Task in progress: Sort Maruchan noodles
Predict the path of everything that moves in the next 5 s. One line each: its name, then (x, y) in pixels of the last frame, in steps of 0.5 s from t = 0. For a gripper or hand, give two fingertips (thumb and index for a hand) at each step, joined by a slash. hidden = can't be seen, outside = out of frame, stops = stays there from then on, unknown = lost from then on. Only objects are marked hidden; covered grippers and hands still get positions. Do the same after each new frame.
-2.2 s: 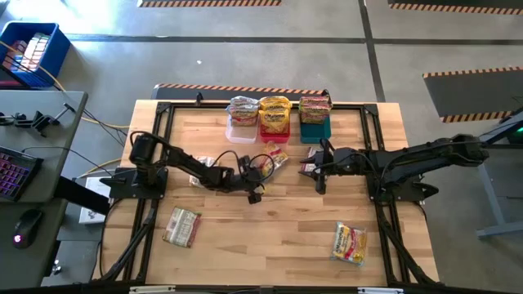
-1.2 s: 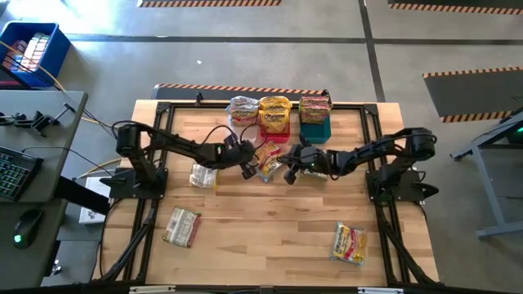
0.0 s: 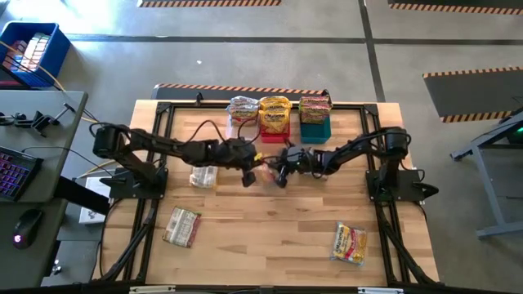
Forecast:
pink and yellow noodle packet: (266, 169) (265, 191) (268, 197) (268, 197) (269, 199) (270, 202) (271, 199) (271, 196) (271, 193) stops
robot's left gripper: (263, 163)/(263, 163) (254, 166)/(255, 169) (262, 177)/(264, 183) (263, 180)/(264, 186) (268, 179)/(268, 185) (272, 184)/(273, 189) (275, 184)/(275, 184) (275, 182)/(275, 182) (274, 179)/(274, 179) stops
robot's right gripper: (269, 165)/(269, 165) (265, 184)/(265, 184) (264, 184)/(264, 184) (268, 182)/(268, 182) (283, 186)/(283, 186) (284, 209)/(284, 208) (284, 213)/(284, 213) (289, 201)/(289, 199) (286, 197)/(286, 187) (277, 193)/(278, 184) (272, 196)/(271, 189)

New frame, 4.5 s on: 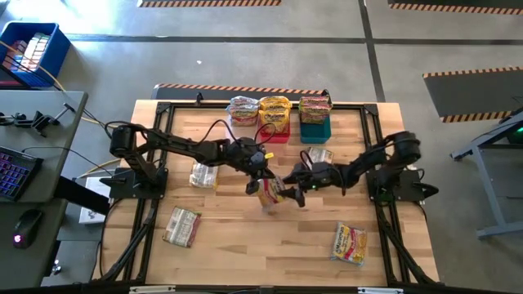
pink and yellow noodle packet: (272, 191) (270, 191) (269, 191) (266, 184) (262, 168) (261, 158) (259, 157) (254, 156) (243, 127) (238, 113) (237, 113)
robot's left gripper: (275, 177)/(275, 177) (275, 176)/(275, 176) (270, 173)/(270, 173) (246, 170)/(246, 171) (231, 169)/(231, 169) (230, 170)/(230, 170) (237, 164)/(237, 169) (246, 167)/(246, 176) (233, 162)/(233, 167) (229, 166)/(229, 166) (230, 165)/(230, 165)
robot's right gripper: (277, 193)/(278, 184) (272, 196)/(271, 189) (271, 195)/(270, 193) (270, 187)/(270, 185) (267, 177)/(267, 174) (267, 159)/(267, 156) (266, 166)/(266, 163) (263, 170)/(263, 166) (254, 133)/(254, 130) (249, 119)/(249, 116) (247, 119)/(246, 116)

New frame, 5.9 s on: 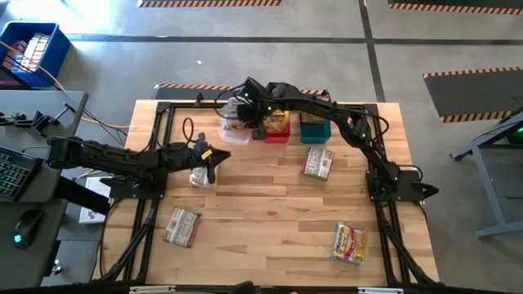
pink and yellow noodle packet: (235, 114) (233, 127) (232, 140) (231, 148) (230, 154) (229, 154) (229, 154) (231, 154) (234, 148) (237, 134) (240, 118)
robot's left gripper: (230, 154)/(231, 155) (226, 141)/(230, 150) (229, 143)/(232, 154) (228, 147)/(230, 158) (230, 153)/(231, 165) (226, 147)/(228, 159) (229, 147)/(231, 160) (239, 149)/(240, 160) (238, 148)/(238, 149) (233, 124)/(233, 124) (236, 108)/(236, 108)
robot's right gripper: (246, 126)/(245, 123) (247, 140)/(246, 137) (242, 153)/(240, 150) (242, 156)/(241, 153) (240, 159)/(239, 156) (240, 160)/(239, 156) (239, 161)/(238, 158) (239, 162)/(238, 159) (249, 151)/(246, 142) (278, 119)/(278, 119) (278, 121)/(278, 121)

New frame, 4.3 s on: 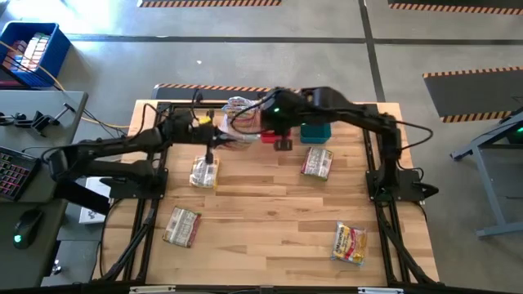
pink and yellow noodle packet: (236, 140) (239, 124) (241, 111) (240, 112) (242, 113) (245, 115) (245, 116) (244, 116) (244, 117) (244, 113) (242, 112)
robot's left gripper: (235, 138)/(235, 139) (234, 113)/(234, 113) (236, 107)/(236, 107) (237, 112)/(237, 112) (240, 113)/(240, 113) (244, 109)/(244, 113) (244, 108)/(244, 113) (244, 113)/(244, 113) (244, 114)/(244, 114) (242, 109)/(242, 111) (235, 101)/(235, 106)
robot's right gripper: (269, 127)/(269, 122) (278, 119)/(278, 119) (270, 120)/(270, 120) (254, 129)/(254, 129) (250, 136)/(250, 136) (251, 137)/(251, 137) (253, 137)/(253, 137) (262, 119)/(264, 113) (258, 119)/(260, 112) (256, 115)/(256, 114) (254, 111)/(254, 111)

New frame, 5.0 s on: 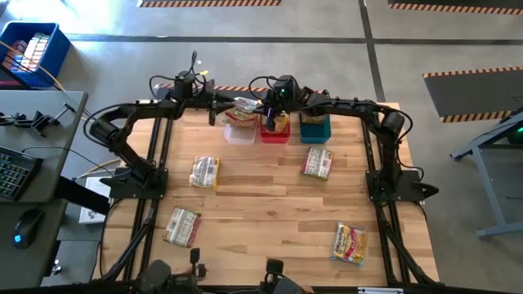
hand on the left: outside (193, 287)/(190, 275) (195, 288)/(193, 277) (196, 289)/(193, 279) (195, 290)/(193, 281) (195, 292)/(192, 284) (192, 292)/(189, 283) (195, 291)/(189, 283) (207, 289)/(189, 284) stops
robot's right gripper: (254, 111)/(254, 111) (254, 111)/(254, 111) (255, 110)/(255, 110) (259, 117)/(260, 112) (254, 118)/(257, 110) (253, 117)/(255, 109) (251, 117)/(251, 116) (253, 122)/(253, 115) (247, 123)/(247, 113) (246, 115)/(246, 115) (254, 110)/(254, 110)

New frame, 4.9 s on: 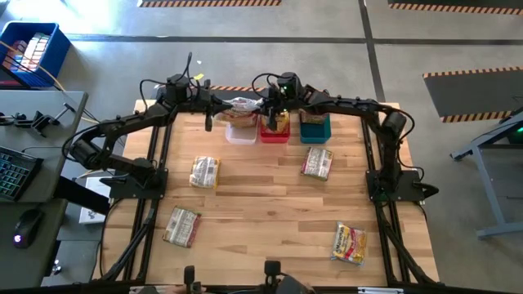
pink and yellow noodle packet: (238, 109) (242, 110) (242, 109) (239, 109) (238, 110) (237, 111) (233, 112) (227, 116) stops
hand on the left: (204, 291)/(186, 287) (212, 290)/(197, 283) (206, 289)/(197, 279) (204, 287)/(201, 273) (203, 287)/(199, 274) (200, 288)/(194, 275) (189, 290)/(181, 279) outside outside outside outside
hand on the right: (276, 290)/(284, 279) (278, 289)/(287, 278) (273, 292)/(280, 283) (270, 290)/(278, 280) (268, 290)/(274, 280) (267, 290)/(273, 280) (268, 290)/(275, 282) (269, 291)/(276, 283) (274, 292)/(283, 289) outside outside
robot's left gripper: (232, 106)/(232, 106) (240, 112)/(240, 112) (238, 108)/(238, 108) (238, 107)/(238, 107) (237, 105)/(237, 105) (237, 105)/(237, 105) (230, 97)/(231, 100) (217, 107)/(217, 107) (203, 109)/(203, 109) (201, 118)/(201, 118) (210, 125)/(210, 125)
robot's right gripper: (252, 112)/(252, 112) (256, 110)/(256, 110) (252, 115)/(252, 115) (251, 111)/(251, 111) (245, 109)/(245, 109) (246, 114)/(246, 114) (250, 119)/(250, 119) (249, 119)/(249, 119) (255, 122)/(255, 122) (251, 127)/(251, 127) (251, 120)/(251, 120)

